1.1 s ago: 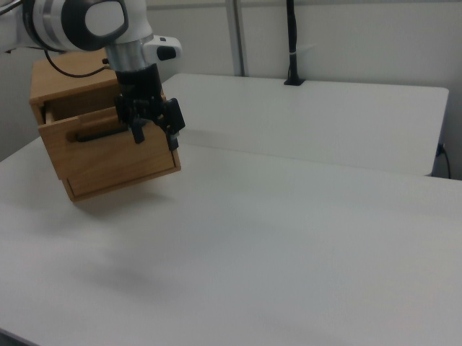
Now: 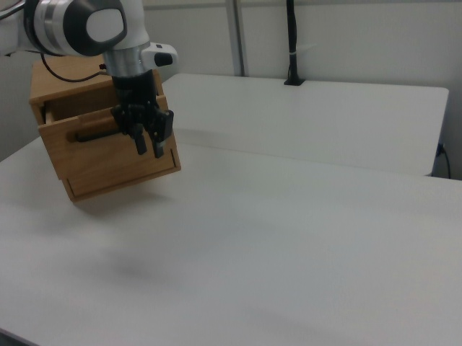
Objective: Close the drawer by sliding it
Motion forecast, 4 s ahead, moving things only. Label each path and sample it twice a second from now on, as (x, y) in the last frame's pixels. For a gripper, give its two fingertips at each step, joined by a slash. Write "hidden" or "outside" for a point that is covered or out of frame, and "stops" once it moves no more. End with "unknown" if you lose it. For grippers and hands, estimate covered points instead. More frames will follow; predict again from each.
wooden drawer with black handle: (105, 130) (105, 130) (105, 127) (103, 120) (101, 113) (100, 108) stops
gripper: (161, 157)/(144, 154) (126, 160)/(125, 160) (121, 160)/(121, 160) (125, 154)/(125, 154) (123, 143)/(122, 143) (121, 140)/(120, 140) (125, 139)/(125, 139) (138, 139)/(135, 139) (155, 145)/(136, 139)

